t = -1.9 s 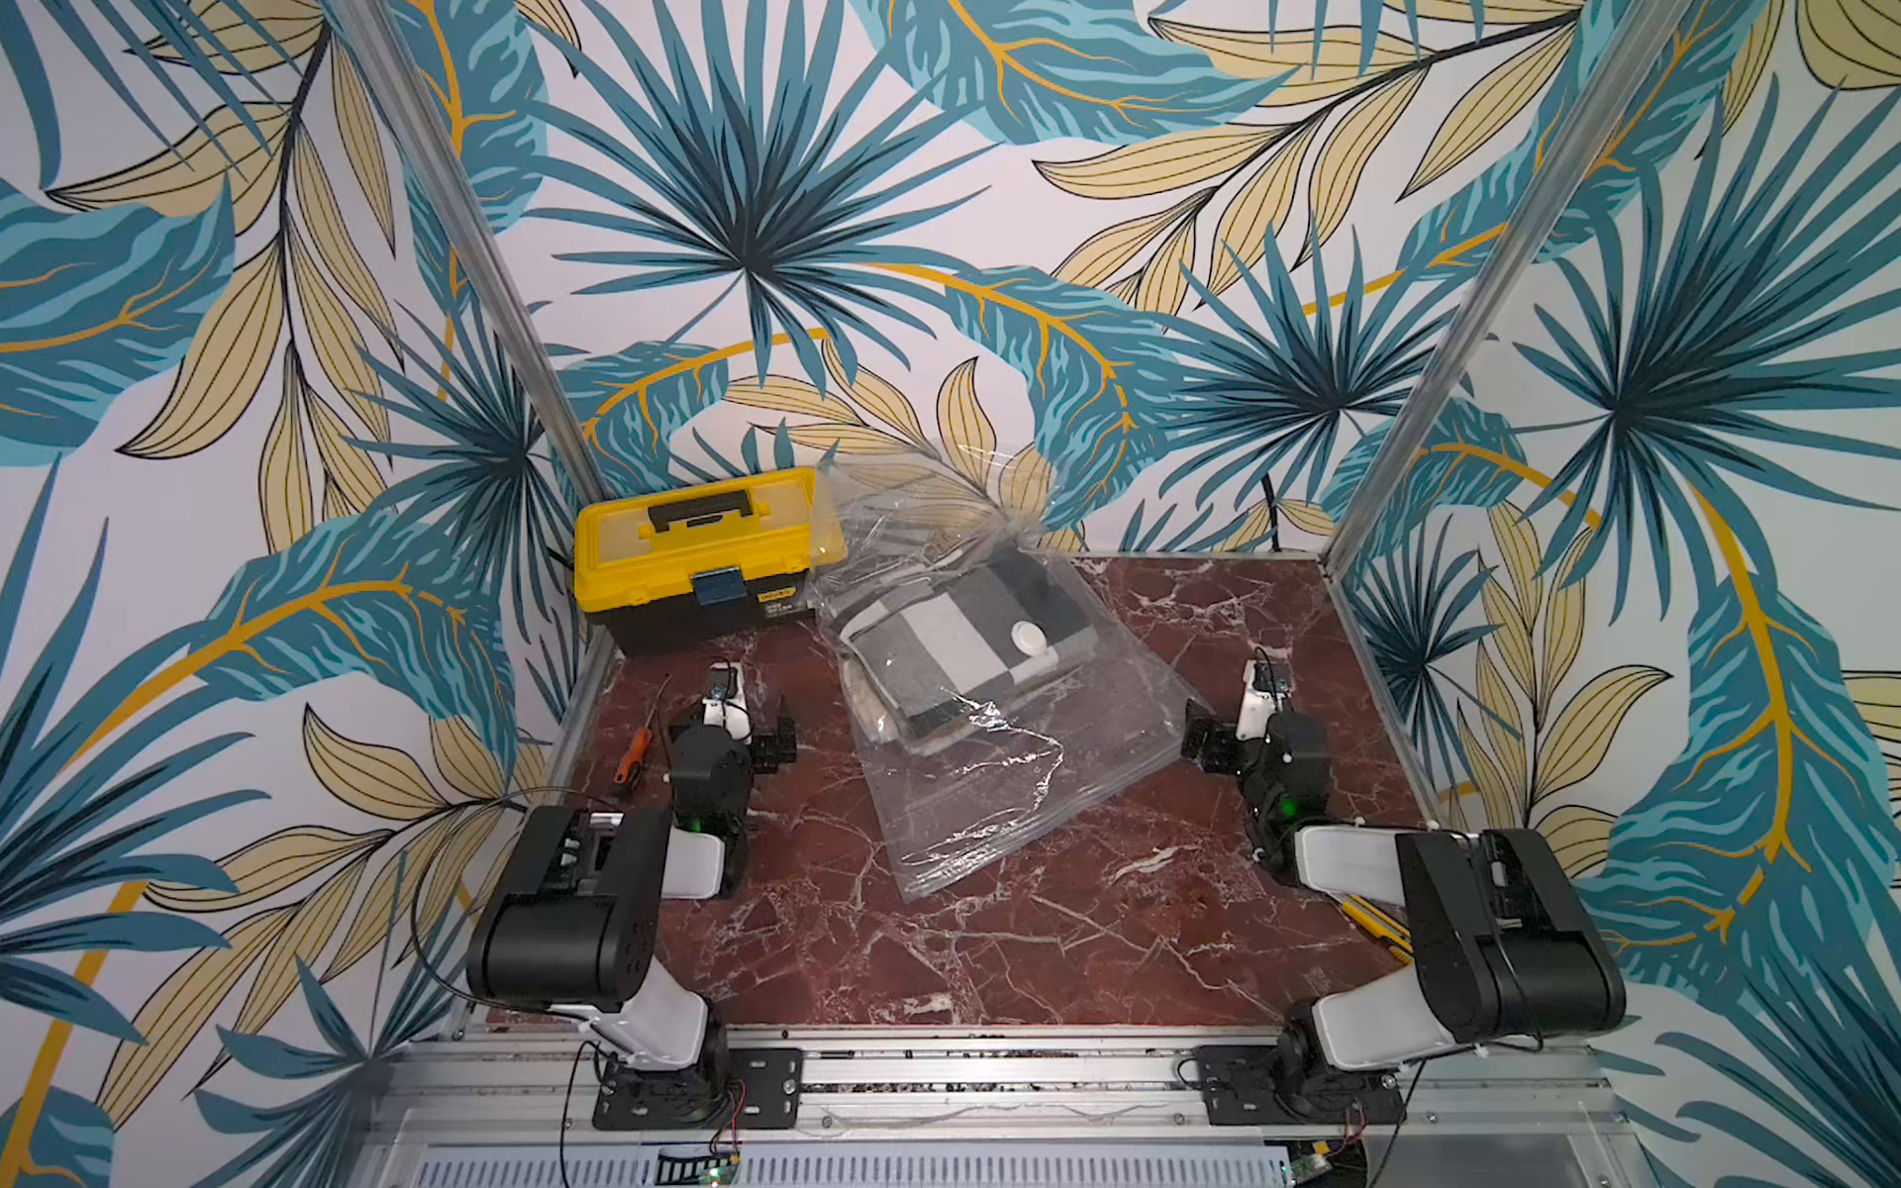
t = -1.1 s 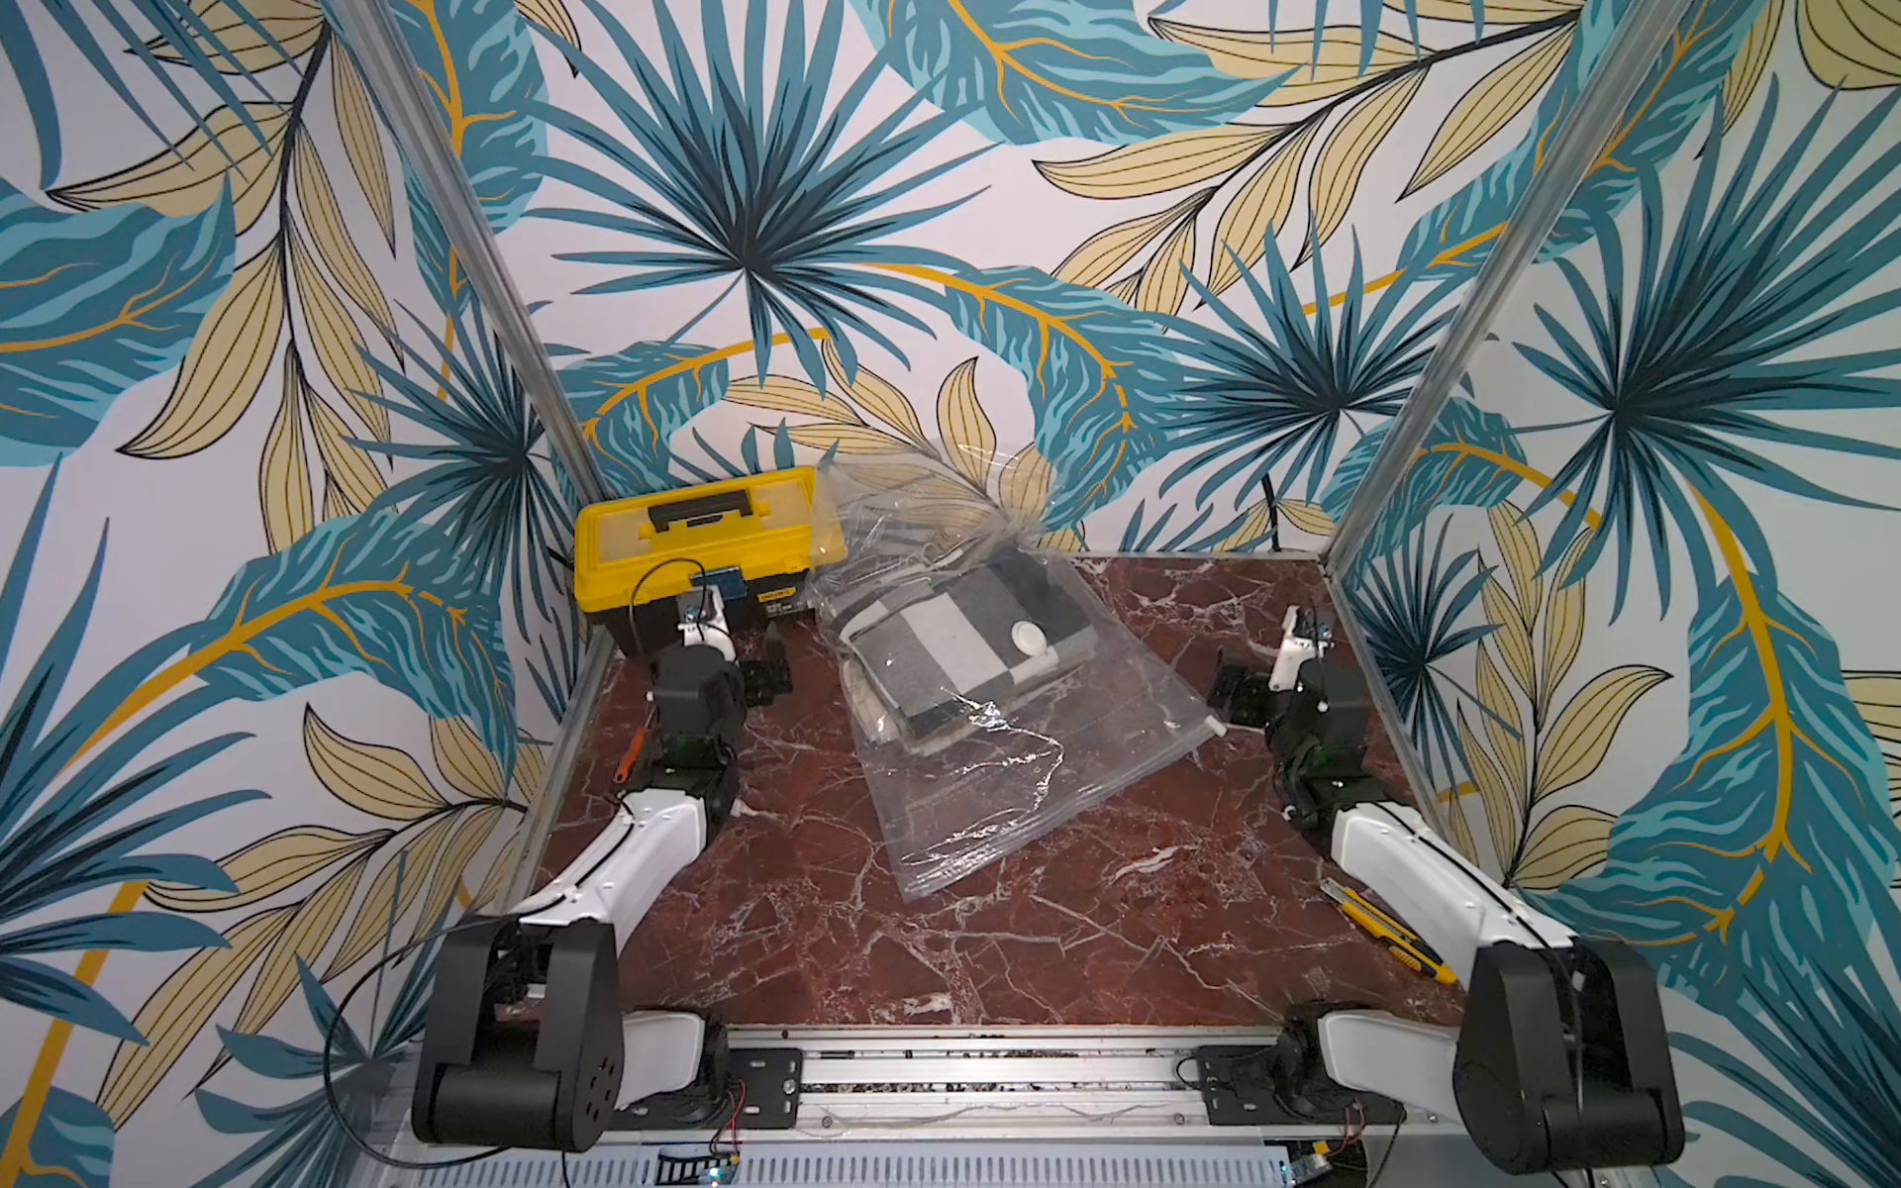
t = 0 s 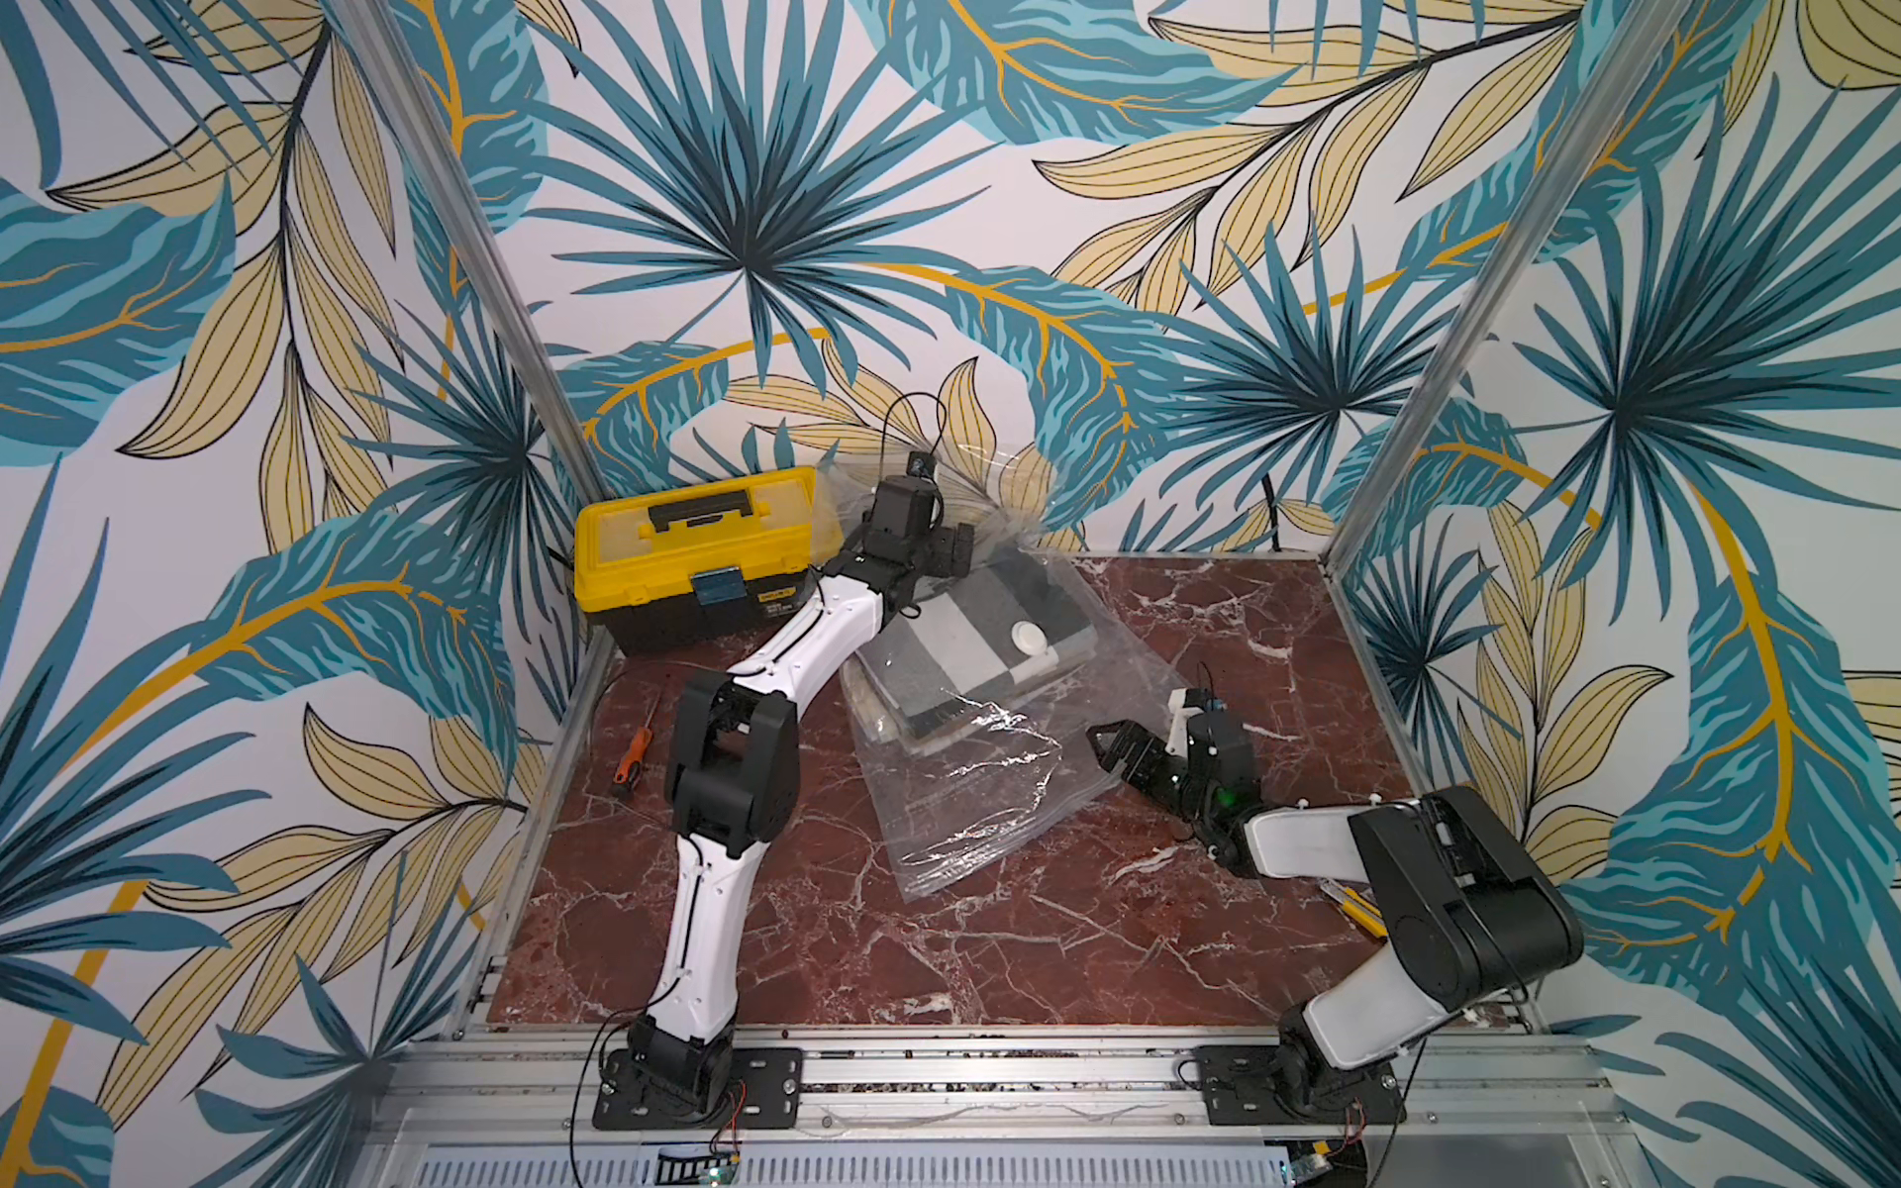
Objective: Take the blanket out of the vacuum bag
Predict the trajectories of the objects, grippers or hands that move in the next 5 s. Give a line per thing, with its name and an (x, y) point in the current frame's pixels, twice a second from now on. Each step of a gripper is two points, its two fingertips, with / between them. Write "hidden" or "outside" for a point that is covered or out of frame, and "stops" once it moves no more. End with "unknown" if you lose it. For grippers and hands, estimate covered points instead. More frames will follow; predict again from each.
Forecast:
clear plastic vacuum bag: (983, 677) (977, 680) (983, 748) (912, 740) stops
grey checked blanket: (968, 639) (971, 644) (1010, 734) (927, 728) (912, 732) (913, 726) stops
tan striped blanket: (954, 659) (954, 665) (995, 757) (918, 751) stops
brown and cream blanket: (947, 668) (947, 674) (989, 769) (912, 763) stops
robot's left gripper: (896, 529)/(961, 538) (906, 585)/(957, 574) (904, 699)/(967, 692) (809, 707)/(877, 691) (765, 613)/(846, 604) (871, 649)/(947, 675) (1064, 740)/(1104, 802) (1105, 733)/(1137, 791) (1101, 728)/(1138, 783) (1070, 736)/(1106, 784) (1050, 747)/(1055, 754)
robot's right gripper: (1092, 735)/(1135, 762) (1079, 715)/(1115, 740) (1064, 711)/(1099, 733) (971, 697)/(1000, 712) (985, 660)/(1030, 663) (1080, 731)/(1146, 737) (1191, 715)/(1254, 742) (1229, 725)/(1286, 762) (1222, 725)/(1275, 762) stops

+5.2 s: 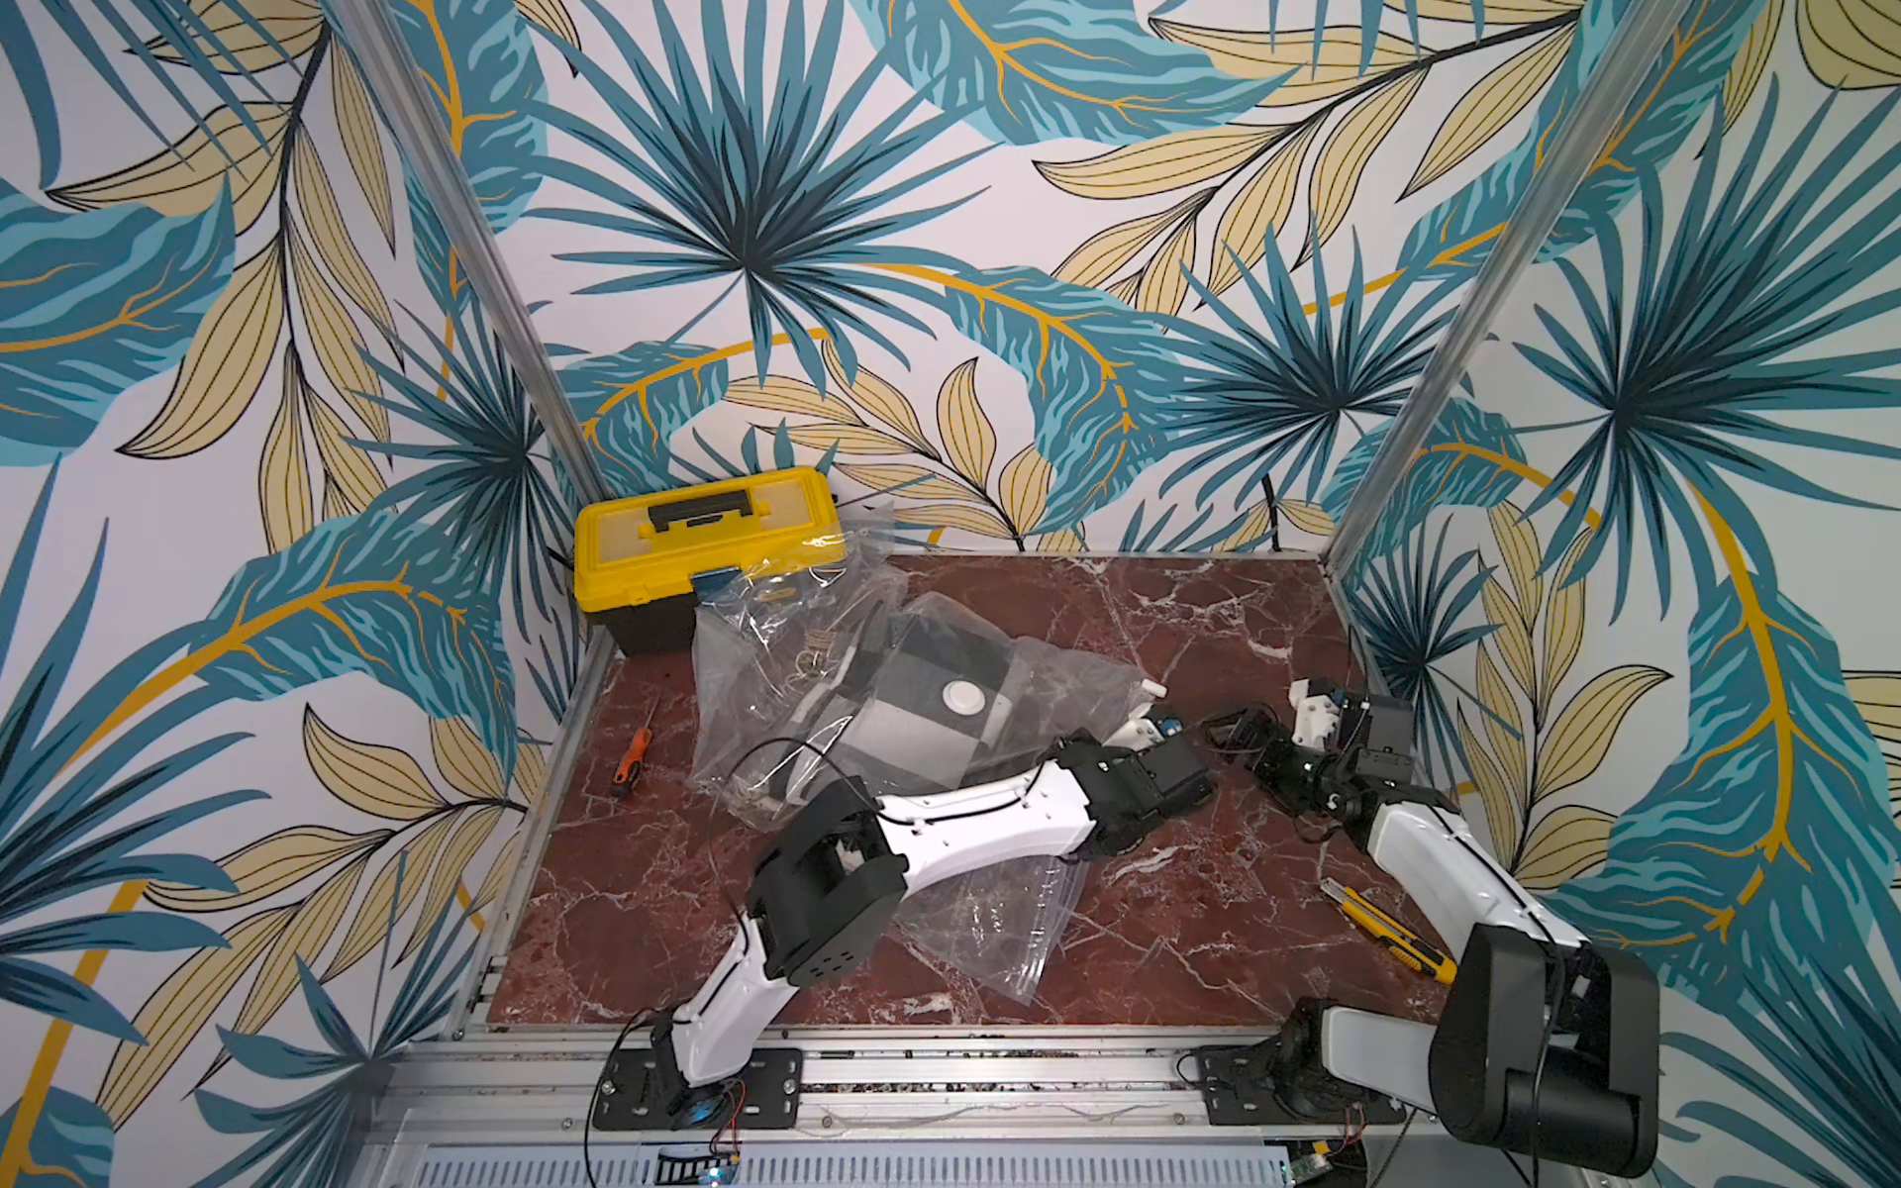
clear plastic vacuum bag: (915, 748) (908, 734) (888, 737) (879, 734) stops
robot's left gripper: (1068, 750)/(1068, 751) (1059, 675)/(1059, 675) (1045, 689)/(1045, 689) (1028, 668)/(1028, 668) stops
robot's right gripper: (1204, 728)/(1245, 763) (1144, 708)/(1172, 733) (1048, 701)/(1071, 722) (1005, 703)/(1025, 719) (1004, 711)/(1029, 727) (996, 700)/(1023, 718) (997, 695)/(1026, 712) (986, 691)/(1013, 708) (974, 683)/(994, 700) stops

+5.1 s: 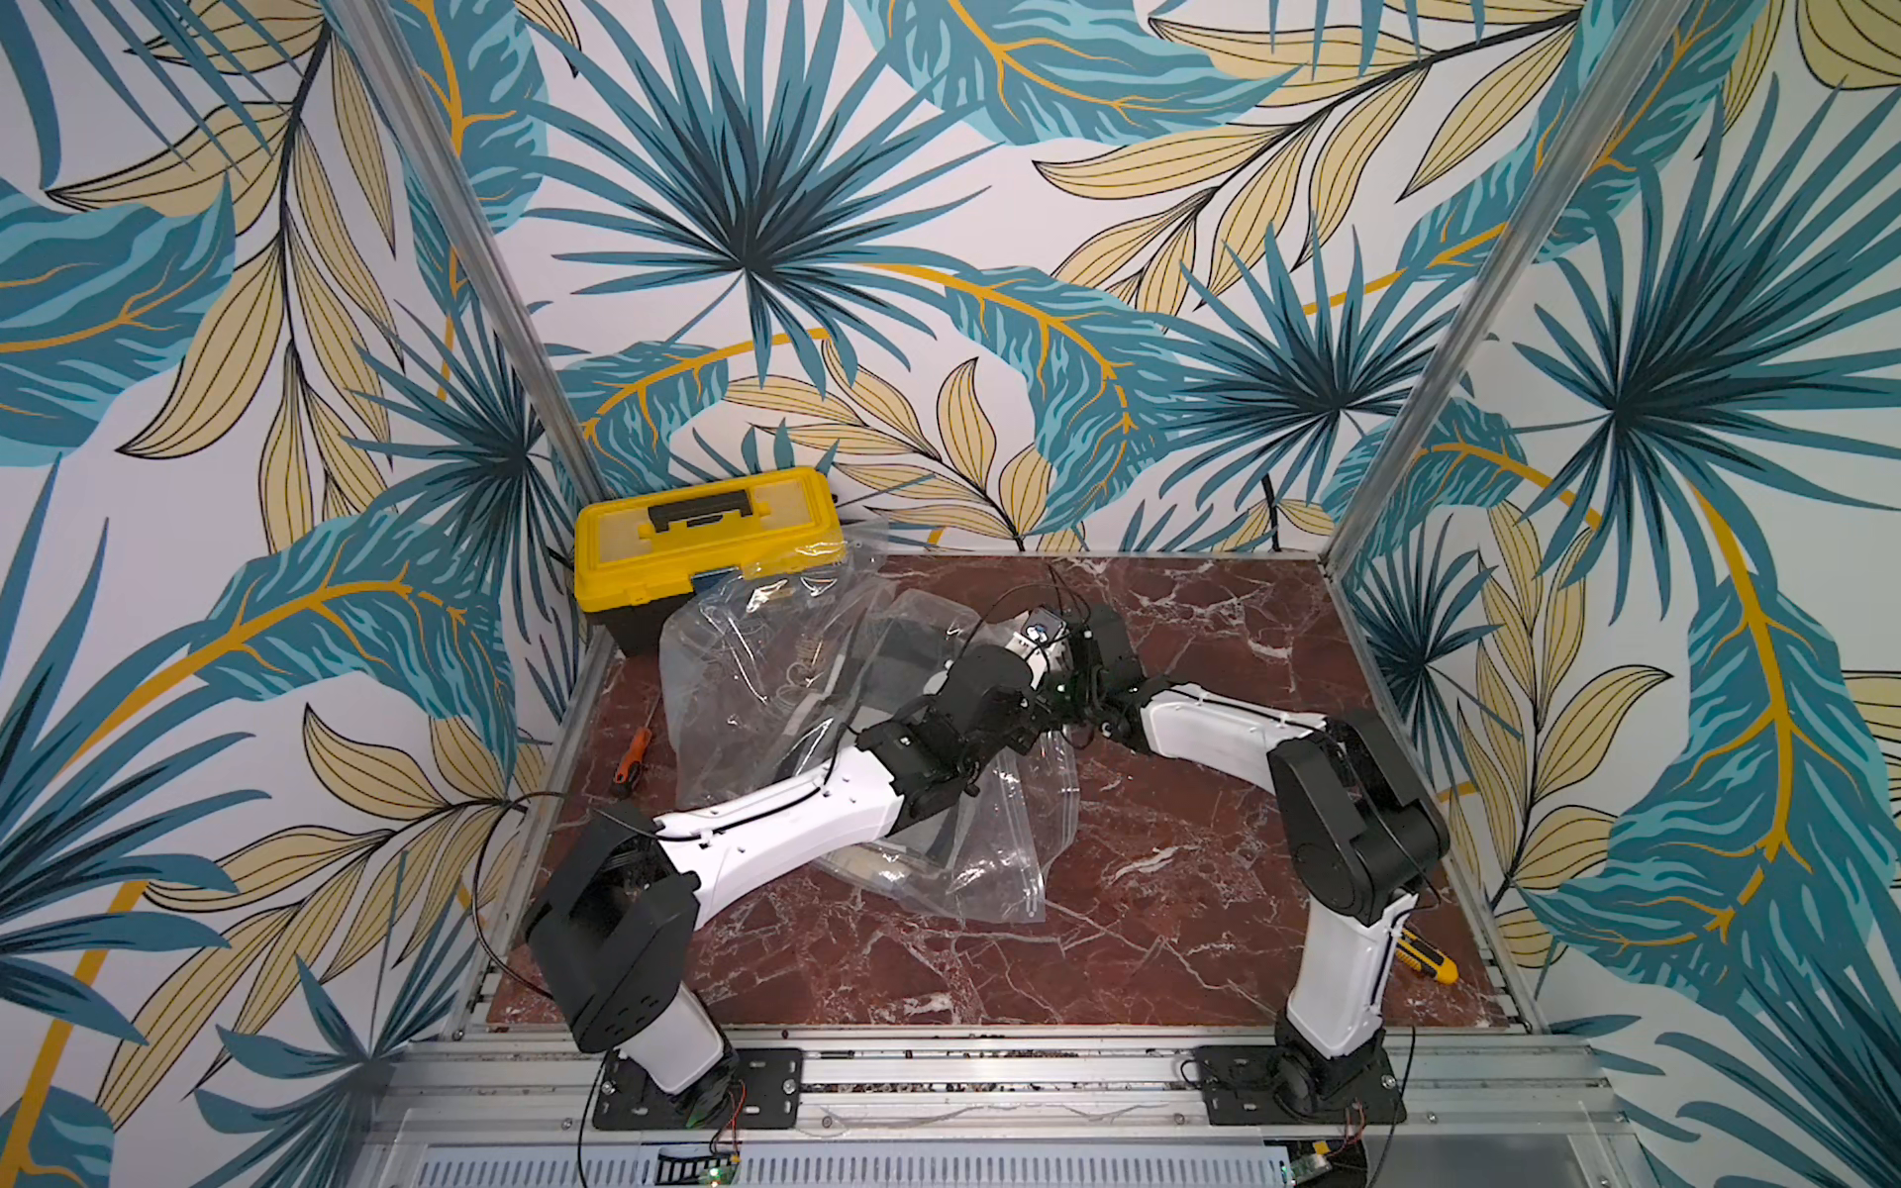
grey checked blanket: (924, 722) (924, 722) (922, 723) (918, 725) (917, 727) (916, 729) (921, 731) (959, 733) (1037, 742) (1100, 719) (1161, 696)
robot's left gripper: (1031, 670)/(1031, 670) (1036, 670)/(1036, 670) (1028, 669)/(1028, 669) (1015, 680)/(1015, 680) (1008, 678)/(1008, 678) (1005, 678)/(1005, 678) (994, 659)/(994, 659) (999, 653)/(999, 653) (985, 656)/(985, 656) (977, 678)/(977, 678) (965, 696)/(965, 696)
robot's right gripper: (964, 690)/(989, 701) (966, 694)/(994, 703) (959, 685)/(987, 696) (954, 667)/(972, 684) (955, 677)/(974, 692) (957, 680)/(957, 680) (978, 697)/(979, 698) (976, 697)/(977, 697) (1037, 652)/(1038, 653) (1111, 612)/(1113, 612) (1204, 581)/(1206, 581)

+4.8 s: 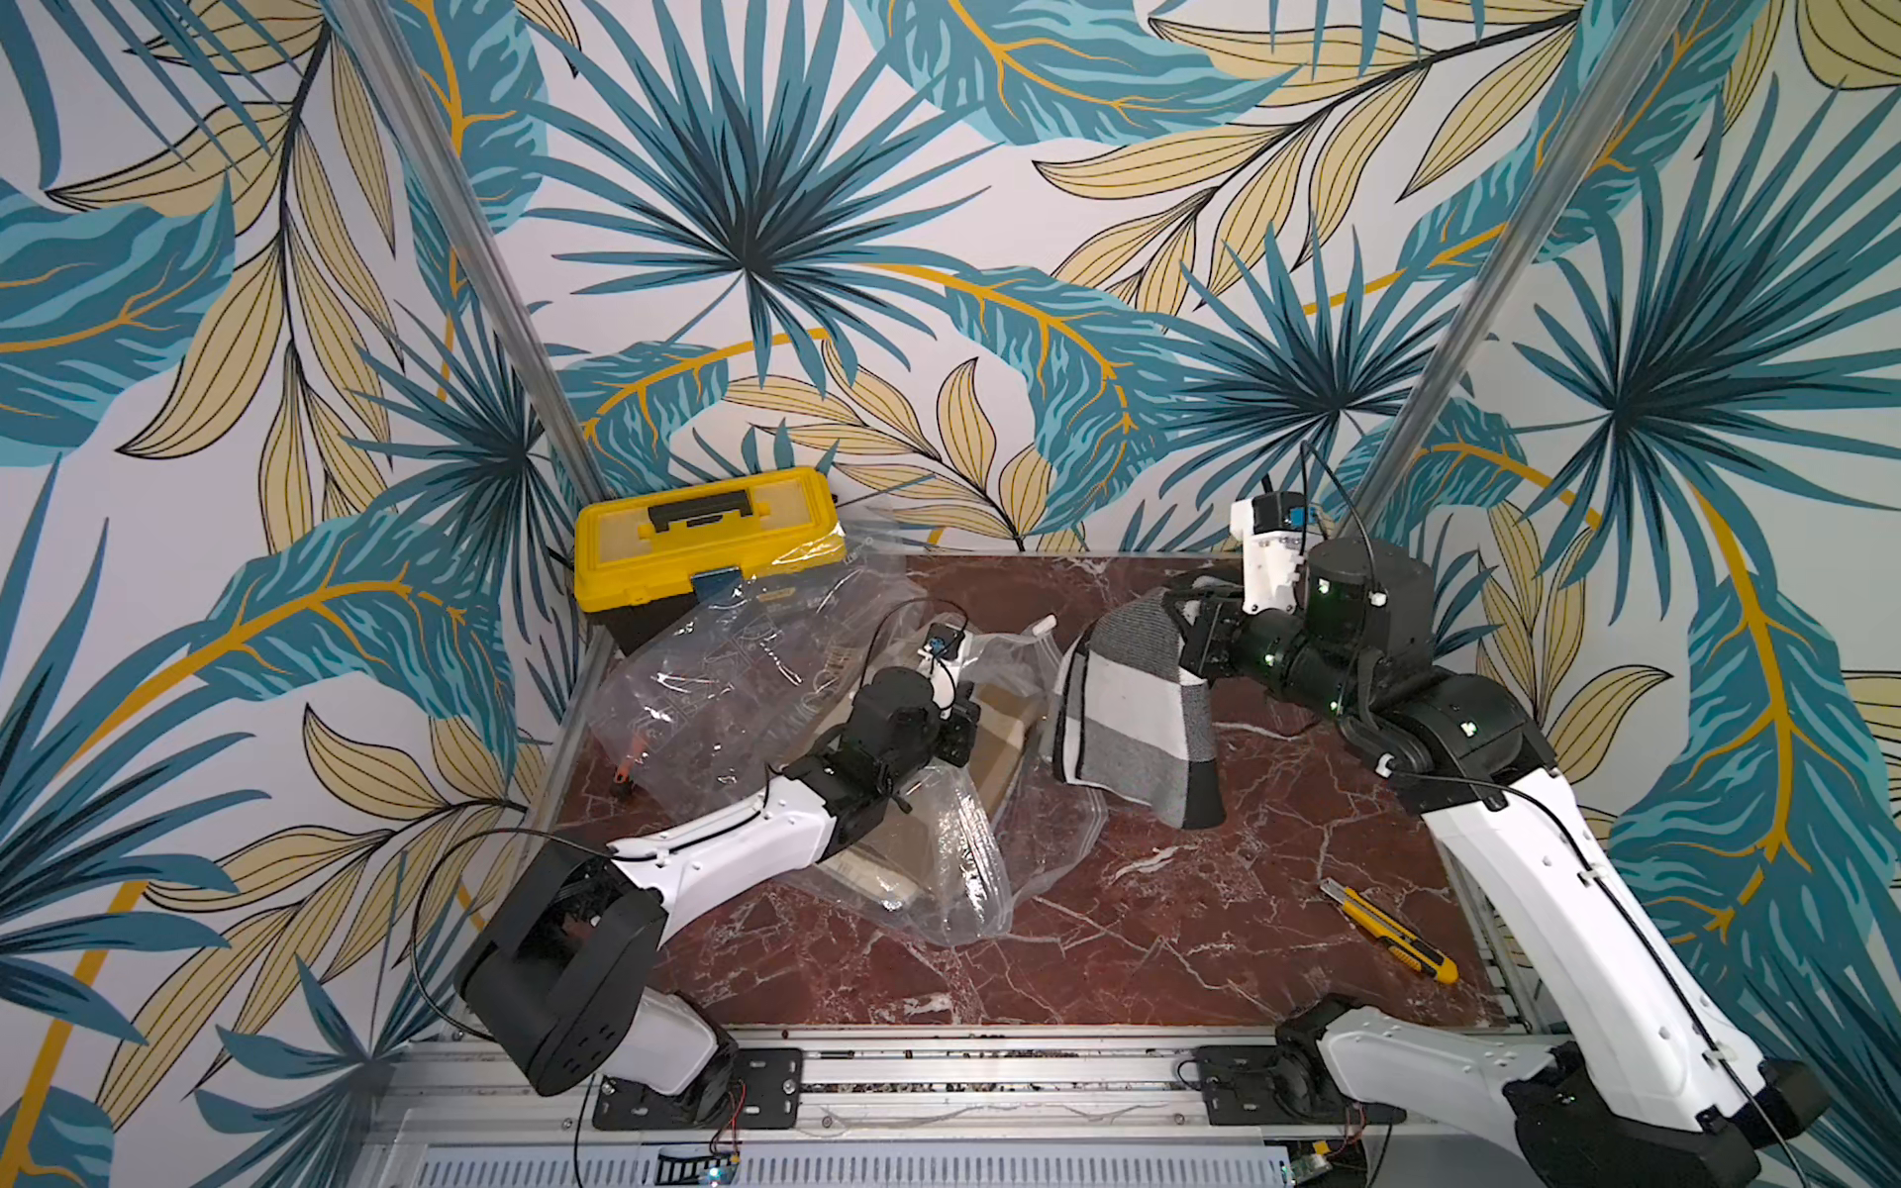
grey checked blanket: (1138, 704) (1197, 683) (1179, 642) (1157, 600) (1179, 652) (1202, 691) (1217, 704) (1224, 710) (1225, 711) (1225, 713) (1211, 686)
robot's left gripper: (970, 686)/(970, 686) (962, 702)/(962, 702) (960, 706)/(960, 706) (961, 709)/(961, 709) (973, 717)/(973, 717) stops
robot's right gripper: (1165, 596)/(1167, 596) (1238, 563)/(1241, 563) (1209, 527)/(1211, 527) (1217, 495)/(1219, 496) (1276, 660)/(1278, 661) (1299, 711)/(1304, 713) (1234, 643)/(1288, 650) (1127, 704)/(1171, 706) (1130, 711)/(1171, 713) (1155, 716)/(1157, 716) (1165, 614)/(1167, 615)

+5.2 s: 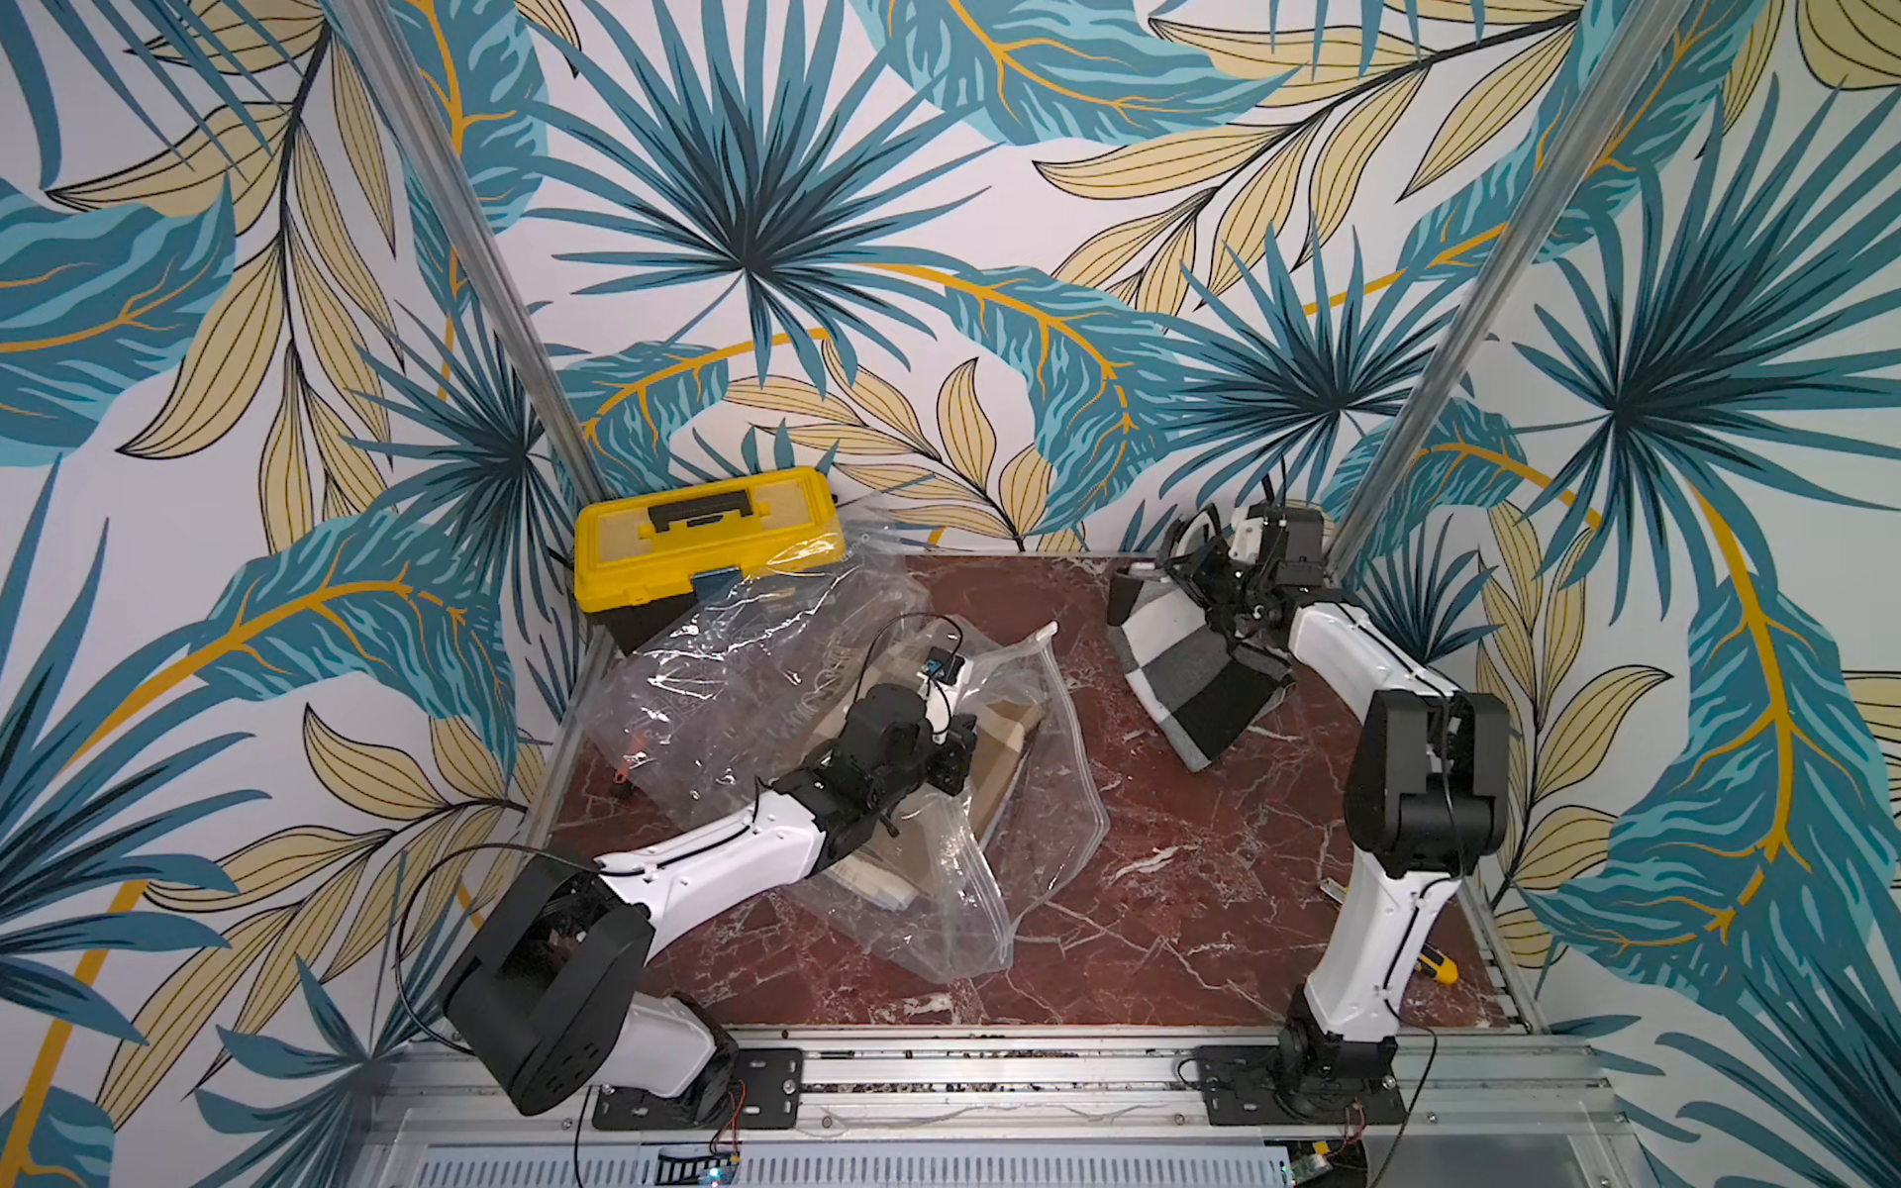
grey checked blanket: (1200, 662) (1153, 644) (1122, 636) (1122, 634) (1147, 641) (1182, 650) stops
robot's left gripper: (973, 720)/(973, 720) (963, 715)/(963, 715) (968, 714)/(968, 714) (972, 716)/(972, 716) (970, 699)/(970, 699) (994, 693)/(994, 693) (1001, 698)/(1001, 698) (996, 685)/(996, 685) (991, 680)/(991, 680) stops
robot's right gripper: (1168, 567)/(1170, 569) (1097, 580)/(1098, 581) (1092, 597)/(1124, 617) (1124, 638)/(1164, 652) (1176, 668)/(1219, 677) (1223, 661)/(1270, 667) (1118, 697)/(1163, 708) (1012, 735)/(1048, 746) (960, 747)/(1000, 751) (957, 785)/(1000, 786) (968, 766)/(1006, 775)

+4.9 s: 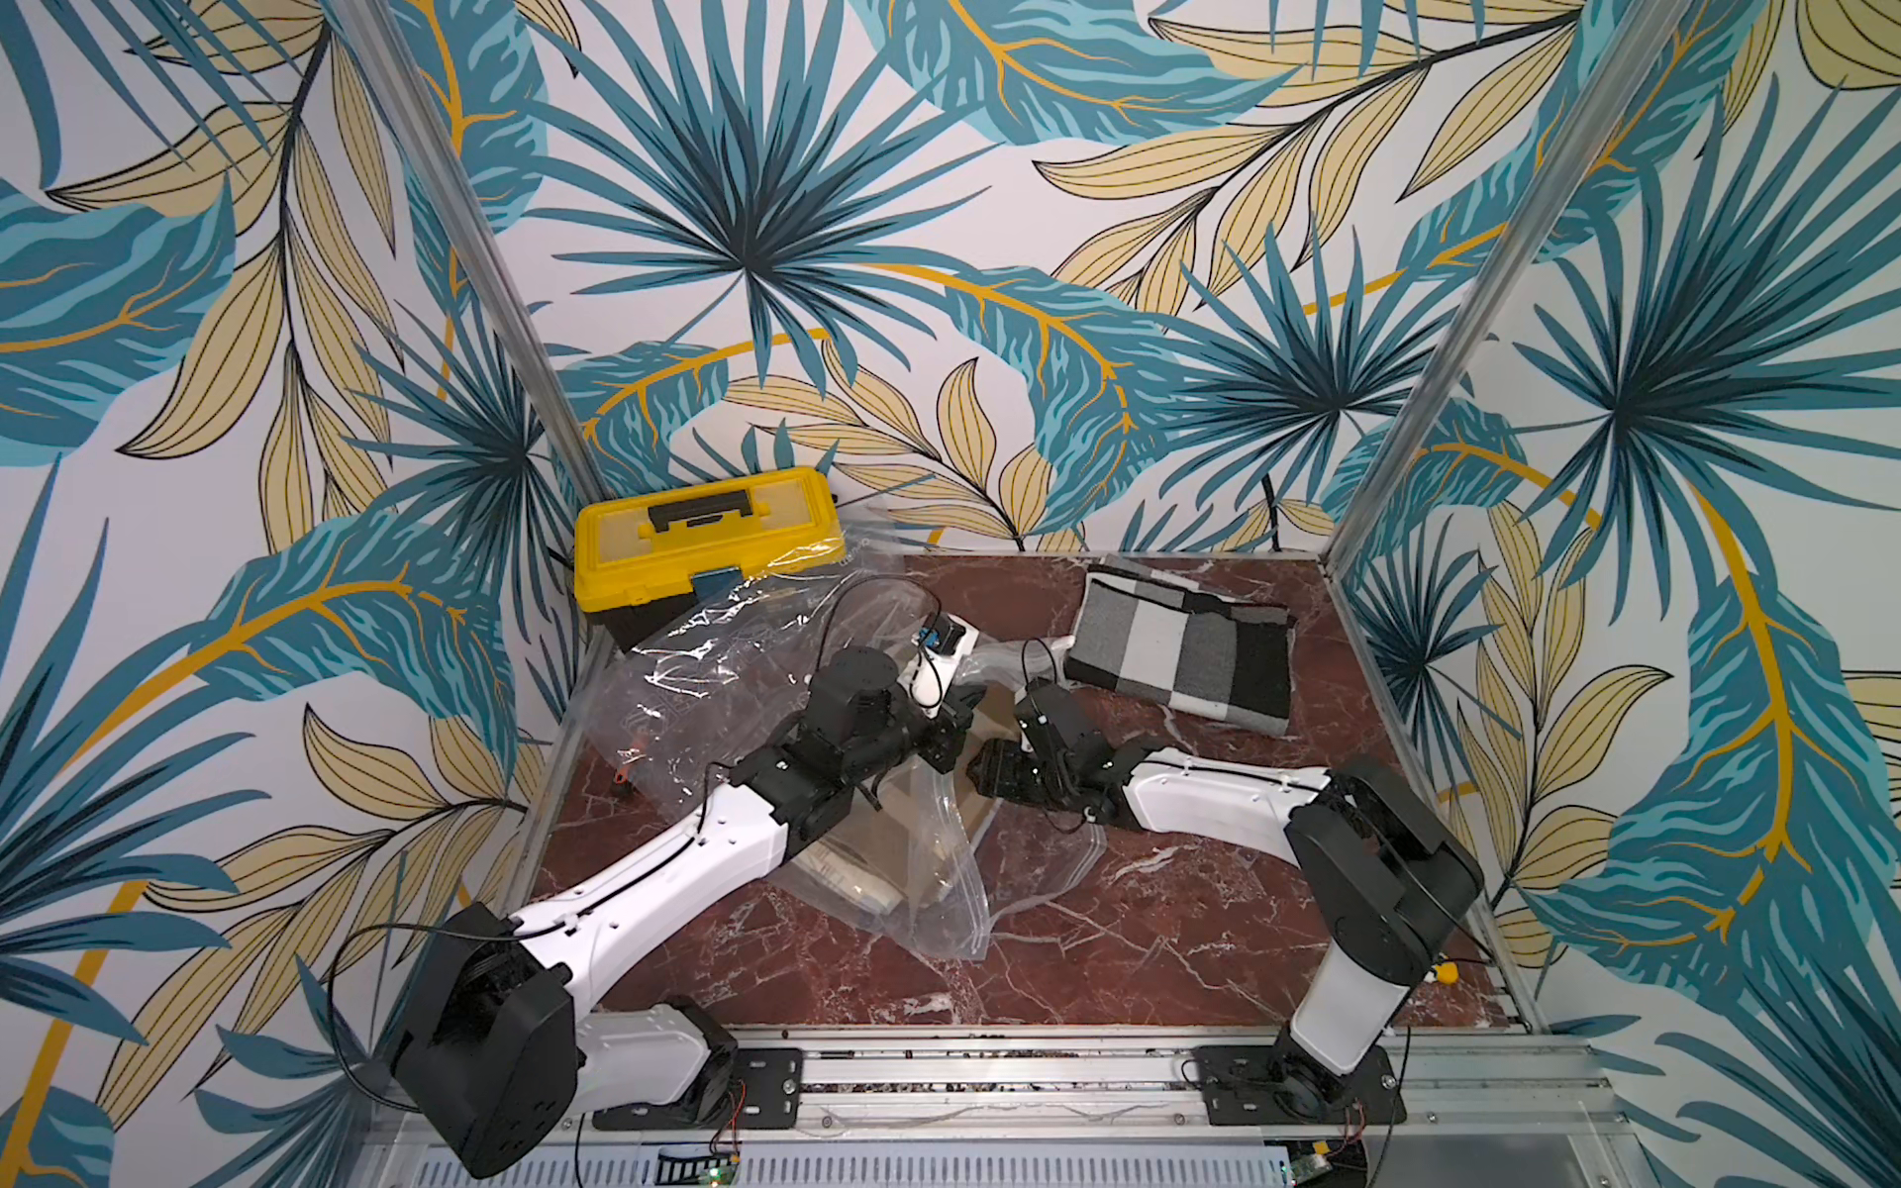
tan striped blanket: (912, 781) (908, 781) (903, 781) (901, 783) (900, 784) (899, 784) (895, 787) (927, 777) (996, 758) (1071, 696) (1132, 639)
robot's right gripper: (970, 769)/(1009, 777) (959, 758)/(993, 766) (951, 749)/(985, 757) (954, 743)/(991, 749) (946, 756)/(981, 763) (943, 762)/(973, 768) (944, 754)/(944, 754) (956, 730)/(958, 730) (1010, 710)/(1012, 710) (1074, 628)/(1076, 628) (1180, 557)/(1182, 557)

